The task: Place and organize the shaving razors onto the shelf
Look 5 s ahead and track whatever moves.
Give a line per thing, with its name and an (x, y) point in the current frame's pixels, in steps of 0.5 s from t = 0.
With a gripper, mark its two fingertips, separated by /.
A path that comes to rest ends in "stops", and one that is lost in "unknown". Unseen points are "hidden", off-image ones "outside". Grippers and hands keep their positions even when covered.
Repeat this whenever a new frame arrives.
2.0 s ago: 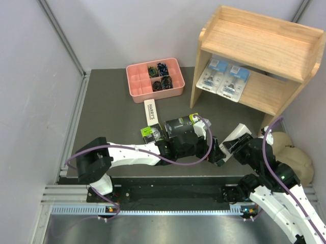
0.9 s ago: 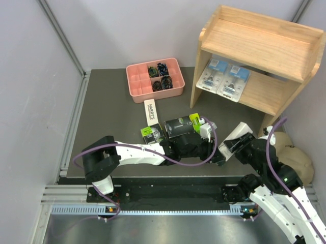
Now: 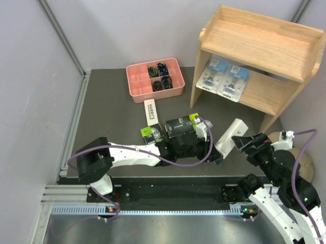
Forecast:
white razor box with H logo and dark end: (229, 141) (230, 136) (242, 108) (258, 91) (259, 90) (255, 87) (252, 87) stops
robot's left gripper: (219, 155)/(222, 156) (219, 149)/(222, 151) (232, 123)/(235, 124) (251, 104)/(253, 104) (253, 103)/(256, 102) (249, 98)/(253, 96) (247, 99)/(253, 94) (243, 100)/(253, 95) (239, 103)/(252, 97) (236, 107)/(249, 102) (222, 113)/(236, 111)
robot's right gripper: (234, 137)/(244, 146) (248, 135)/(256, 143) (252, 136)/(260, 143) (258, 137)/(266, 144) (259, 137)/(267, 145) (261, 138)/(269, 146) (261, 139)/(269, 146) (261, 140)/(269, 147) (261, 140)/(269, 147) (259, 140)/(268, 148) (257, 139)/(265, 147)

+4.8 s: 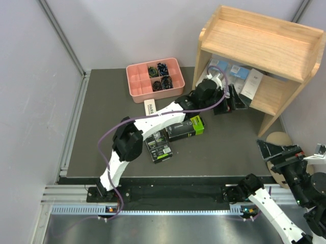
white Harry's razor box: (151, 113) (151, 113) (151, 113) (151, 113) (151, 113) (151, 112) (152, 108) (180, 126) (206, 146) (213, 149) (214, 149)
robot's left gripper: (232, 111)/(246, 107) (202, 111)/(218, 111) (153, 121)/(170, 119) (144, 118)/(160, 116) (144, 118)/(160, 117) (147, 121)/(157, 120) (148, 117)/(157, 116) (166, 118)/(175, 121) (199, 150)/(207, 157) (204, 152)/(212, 159) (202, 151)/(211, 159)
robot's right gripper: (259, 140)/(267, 147) (249, 139)/(258, 146) (241, 138)/(251, 145) (240, 139)/(250, 146) (240, 139)/(250, 146) (239, 139)/(249, 146) (237, 138)/(246, 145) (225, 136)/(234, 142) (216, 138)/(225, 145) (217, 141)/(221, 144) (216, 141)/(219, 143)

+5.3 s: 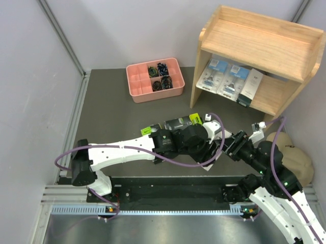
white Harry's razor box: (214, 149) (216, 148) (224, 145) (227, 145) (227, 144) (228, 143) (228, 143) (229, 136) (231, 114) (236, 106) (250, 100)
robot's left gripper: (206, 154)/(215, 161) (200, 147)/(215, 159) (182, 135)/(198, 140) (193, 138)/(200, 136) (204, 145)/(205, 142) (212, 153)/(213, 150) (214, 153)/(214, 151) (215, 149)/(215, 148) (216, 123)/(218, 123) (218, 118)/(221, 117) (232, 110)/(235, 109)
robot's right gripper: (213, 141)/(218, 145) (215, 141)/(217, 143) (225, 141)/(226, 143) (228, 141)/(230, 143) (228, 140)/(230, 142) (227, 140)/(228, 141) (227, 140)/(229, 141) (231, 139)/(238, 142) (249, 138)/(256, 139) (264, 116)/(272, 117) (268, 118)/(276, 118)

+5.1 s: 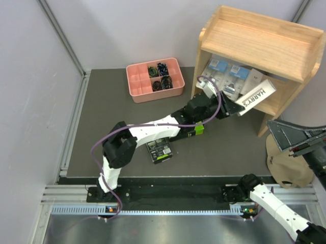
white Harry's razor box: (255, 98) (268, 98) (272, 97) (274, 95) (272, 96) (271, 98) stops
robot's left gripper: (240, 109)/(243, 108) (256, 111)/(260, 109) (261, 110)/(266, 107) (264, 109)/(268, 106) (265, 109)/(274, 105) (264, 115)/(276, 111) (252, 127)/(267, 124) (249, 128)/(263, 128) (213, 130)/(229, 134) (161, 127)/(177, 126) (135, 136)/(148, 129)
robot's right gripper: (268, 119)/(275, 118) (269, 122)/(275, 121) (272, 125)/(278, 124) (274, 128)/(279, 127) (276, 130)/(280, 128) (277, 131)/(281, 130) (276, 133)/(280, 132) (274, 133)/(278, 132) (248, 129)/(256, 130) (209, 128)/(219, 131) (179, 141)/(192, 143)

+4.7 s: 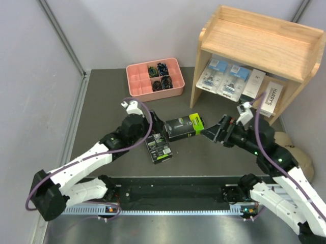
black and green razor pack: (156, 143) (157, 143) (156, 143) (155, 144) (157, 150) (158, 163) (158, 164) (158, 163) (158, 163) (155, 162) (153, 162)
robot's left gripper: (148, 126)/(164, 123) (135, 142)/(146, 134) (142, 149)/(152, 141) (150, 151)/(154, 149) (149, 160)/(154, 158) (148, 176)/(152, 175) (145, 176)/(155, 172) (141, 176)/(151, 171) stops
robot's right gripper: (201, 132)/(212, 135) (176, 144)/(188, 146) (165, 147)/(173, 148) (161, 150)/(165, 151) (161, 160)/(165, 160) (162, 180)/(167, 178) (153, 181)/(168, 177) (163, 183)/(176, 183) (165, 176)/(175, 178) (160, 175)/(167, 178) (155, 174)/(158, 177)

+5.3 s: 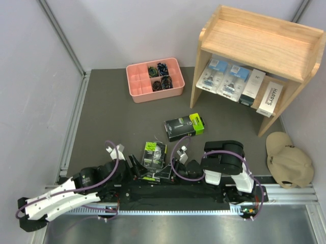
black and green razor pack: (153, 162) (147, 159) (151, 140) (183, 122) (216, 103) (217, 107) (216, 108) (217, 108) (219, 109) (220, 109) (221, 111)
robot's left gripper: (138, 176)/(148, 171) (132, 165)/(141, 160) (132, 151)/(142, 149) (155, 144)/(165, 144) (181, 139)/(188, 140) (198, 134)/(201, 139) (202, 128)/(205, 133) (203, 127)/(205, 132) (206, 124)/(208, 129) (208, 126)/(208, 128) (208, 126)/(209, 129)
robot's right gripper: (155, 175)/(157, 177) (152, 175)/(155, 176) (146, 158)/(151, 157) (172, 136)/(178, 136) (209, 123)/(213, 123) (209, 128)/(213, 127) (207, 129)/(210, 129) (209, 129)/(212, 129) (210, 130)/(213, 130) (211, 130)/(214, 129) (211, 131)/(216, 129)

